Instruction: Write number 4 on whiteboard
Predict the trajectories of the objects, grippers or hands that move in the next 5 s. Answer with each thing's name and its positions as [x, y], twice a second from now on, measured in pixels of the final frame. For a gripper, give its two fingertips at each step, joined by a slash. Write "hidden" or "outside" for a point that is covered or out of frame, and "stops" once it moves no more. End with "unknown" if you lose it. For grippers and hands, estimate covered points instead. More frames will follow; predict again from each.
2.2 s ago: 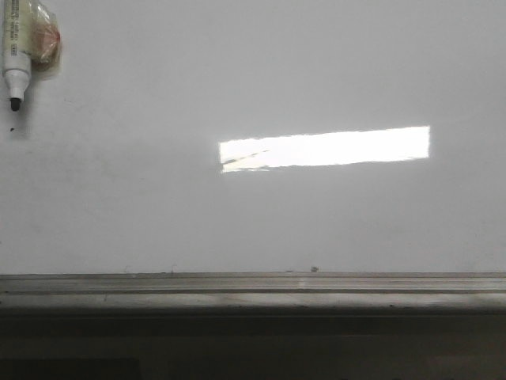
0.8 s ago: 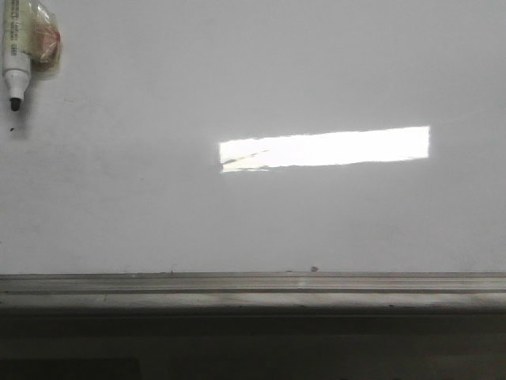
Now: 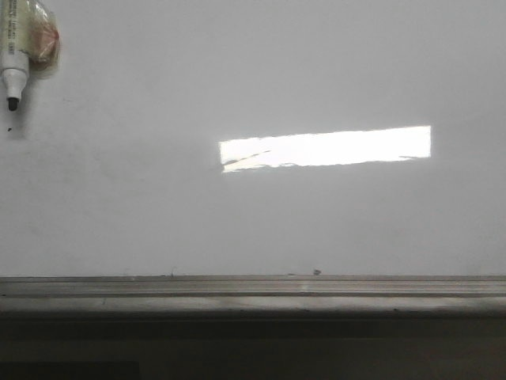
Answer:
white marker with taped red magnet: [25, 41] [26, 41] [27, 41] [29, 43] [69, 61] [136, 79] [268, 77] [334, 52] [353, 40] [339, 36] [335, 21]
left black gripper: outside outside outside [52, 20]/[29, 46] [92, 45]/[76, 63] [157, 73]/[140, 79] [291, 77]/[272, 80] [360, 46]/[340, 50] [380, 30]/[361, 33] [372, 33]/[352, 32] outside
right black gripper: outside outside outside outside outside [483, 9]/[487, 37] [408, 0]/[411, 4] [397, 0]/[401, 14] [408, 1]/[409, 29] [393, 3]/[396, 18] [386, 0]/[389, 11]

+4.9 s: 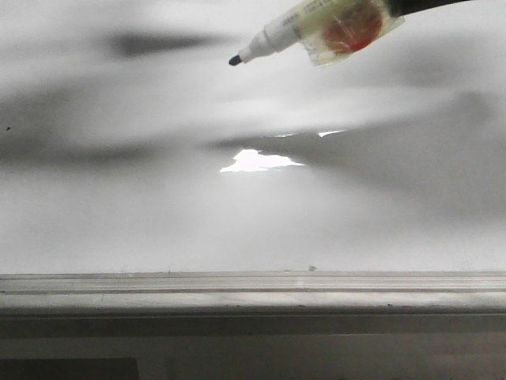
white marker with taped red magnet: [330, 25] [356, 3] [335, 12] [328, 17] [343, 16] [357, 14] [344, 66] [316, 4] [185, 1] [229, 2] [221, 2]
right black gripper: [386, 0]/[389, 11] outside outside [377, 1]/[381, 8] [394, 1]/[399, 4] [411, 0]/[417, 1] [376, 37]/[395, 53] outside outside outside outside

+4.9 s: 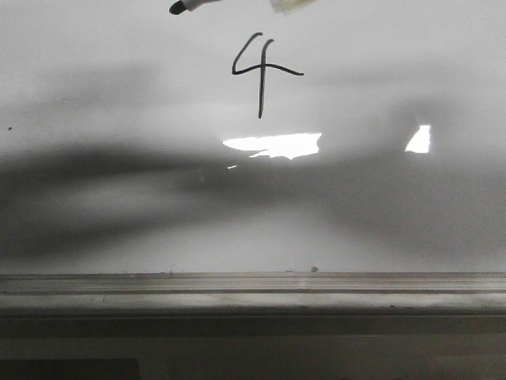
white marker with taped red magnet: [245, 2] [126, 2] [25, 14] [57, 32] [89, 33] [91, 38] stops
left black gripper: outside outside [23, 6]/[8, 14] [68, 25]/[47, 40] [101, 24]/[77, 36] [131, 25]/[85, 41] outside outside outside outside outside

